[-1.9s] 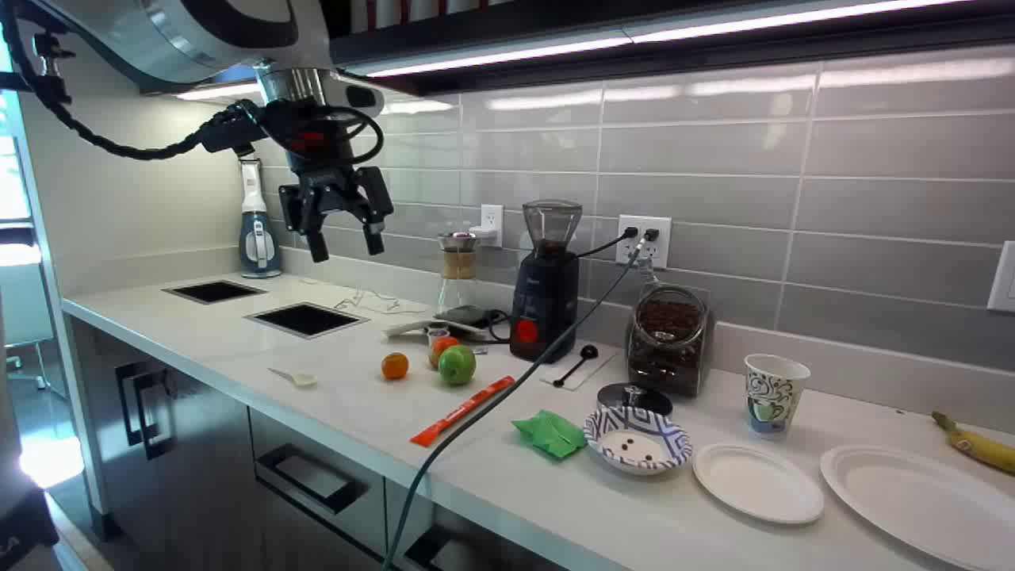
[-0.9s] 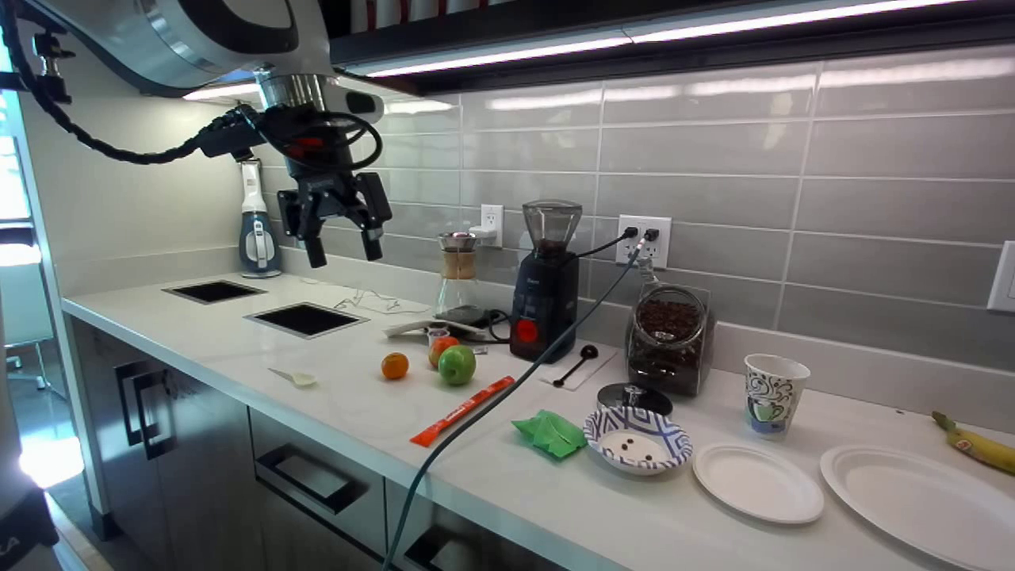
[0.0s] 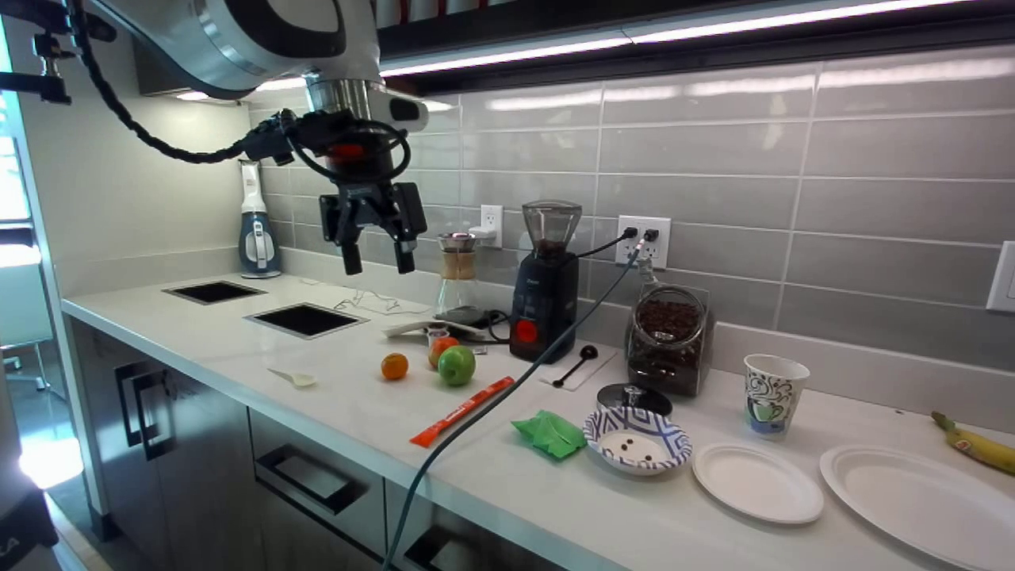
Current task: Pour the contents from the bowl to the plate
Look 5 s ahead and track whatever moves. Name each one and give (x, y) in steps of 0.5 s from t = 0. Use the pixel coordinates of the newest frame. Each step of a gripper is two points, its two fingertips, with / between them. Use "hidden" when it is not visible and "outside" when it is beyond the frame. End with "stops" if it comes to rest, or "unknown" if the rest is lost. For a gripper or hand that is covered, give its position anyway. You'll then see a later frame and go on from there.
gripper: (408, 272)/(359, 274) (441, 303)/(393, 297) (486, 317)/(435, 306) (527, 347)/(466, 335) (538, 358)/(475, 346) (538, 358)/(475, 346) (552, 360)/(488, 348) (576, 376)/(508, 360) (589, 391)/(518, 369) (623, 398)/(550, 377) (645, 402)/(576, 388)

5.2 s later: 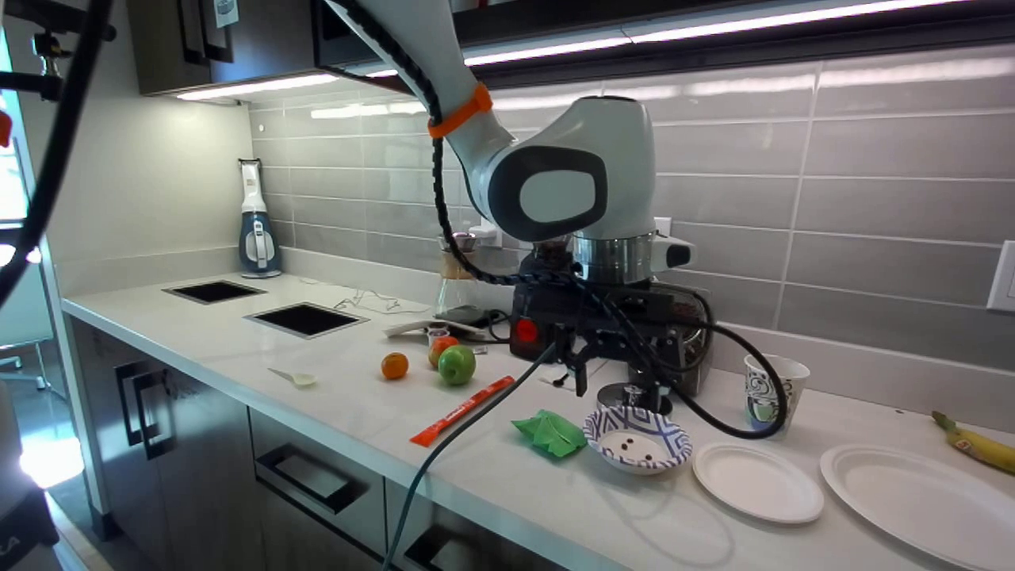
gripper: (652, 408)/(584, 394) (661, 415)/(593, 401) (651, 418)/(586, 403) (673, 425)/(608, 408) (704, 445)/(636, 424) (719, 457)/(651, 434) (710, 460)/(645, 437) (695, 469)/(644, 448) (677, 470)/(662, 463) (677, 460)/(675, 459) (676, 458)/(674, 457)

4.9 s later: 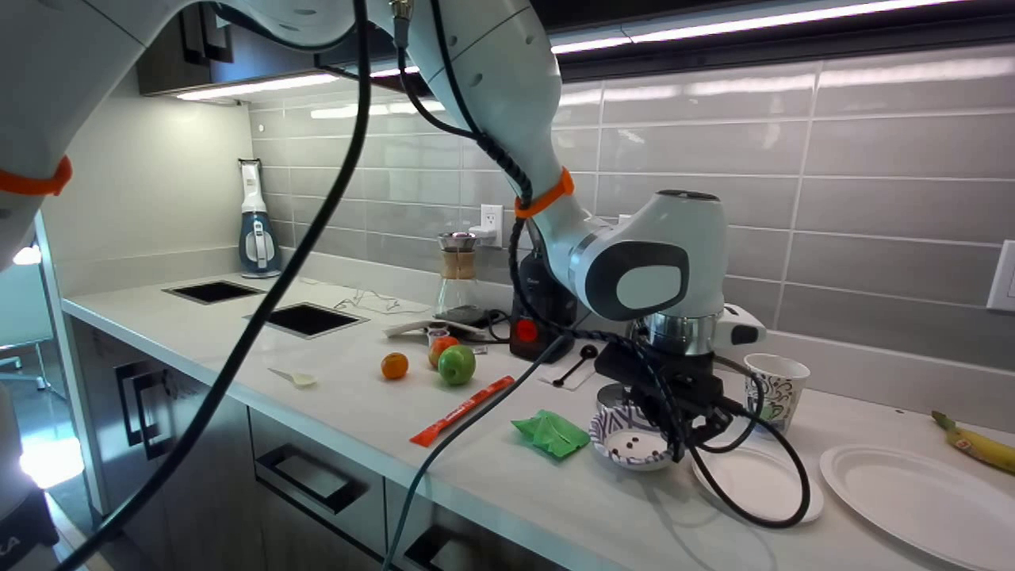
blue and white patterned bowl: (641, 438) (638, 427) (638, 414) (660, 389) (705, 375) (732, 391) (747, 397) (762, 404) (770, 406) (768, 399) (772, 387)
loose dark coffee beans: (636, 450) (633, 440) (634, 428) (660, 403) (700, 392) (715, 413) (730, 419) (746, 425) (755, 428) (756, 430) (756, 448)
gripper: (676, 459)/(675, 458) (675, 446)/(673, 445) (678, 436)/(676, 435) (711, 410)/(709, 409) (762, 389)/(760, 388) (782, 397)/(780, 397) (825, 395)/(822, 395) (824, 398)/(821, 398) (823, 378)/(821, 378) (820, 361)/(818, 362) (812, 353)/(811, 354)

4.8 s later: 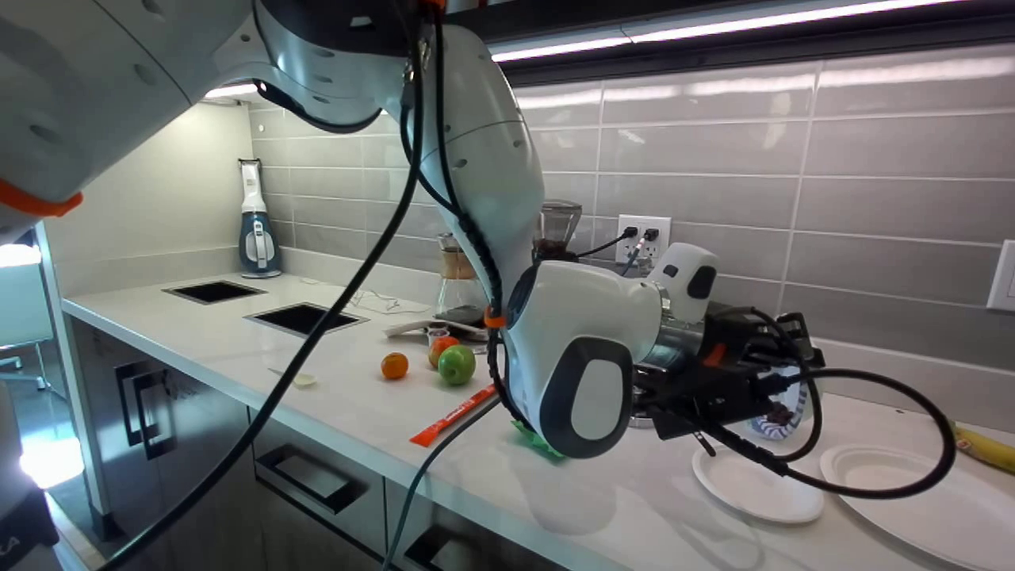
blue and white patterned bowl: (769, 393) (776, 378) (783, 368) (794, 371) (822, 389) (825, 392) (761, 399) (697, 412) (667, 420) (637, 428) (637, 446)
loose dark coffee beans: (756, 433) (755, 471) (756, 485) stops
gripper: (813, 359)/(812, 360) (814, 344)/(812, 345) (825, 320)/(823, 321) (826, 322)/(824, 323) (877, 348)/(875, 349) (898, 374)/(895, 374) (823, 390)/(821, 389) (727, 435)/(725, 434) (686, 446)/(684, 445) (659, 457)/(657, 456) (681, 476)/(668, 463)

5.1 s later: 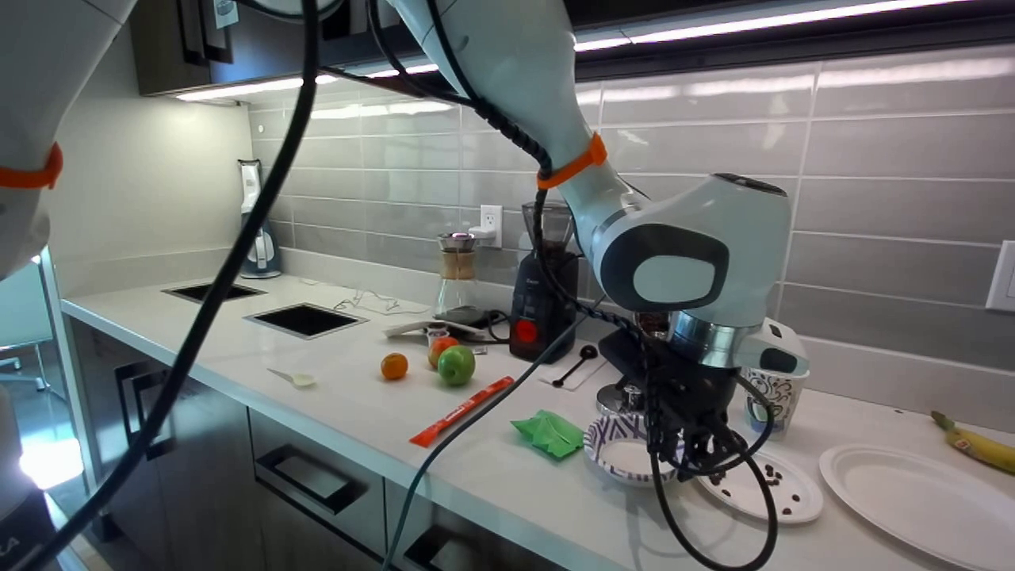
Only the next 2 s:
gripper: (684, 479)/(667, 462) (712, 475)/(665, 431) (755, 426)/(690, 387) (781, 389)/(700, 364) (784, 375)/(698, 356)

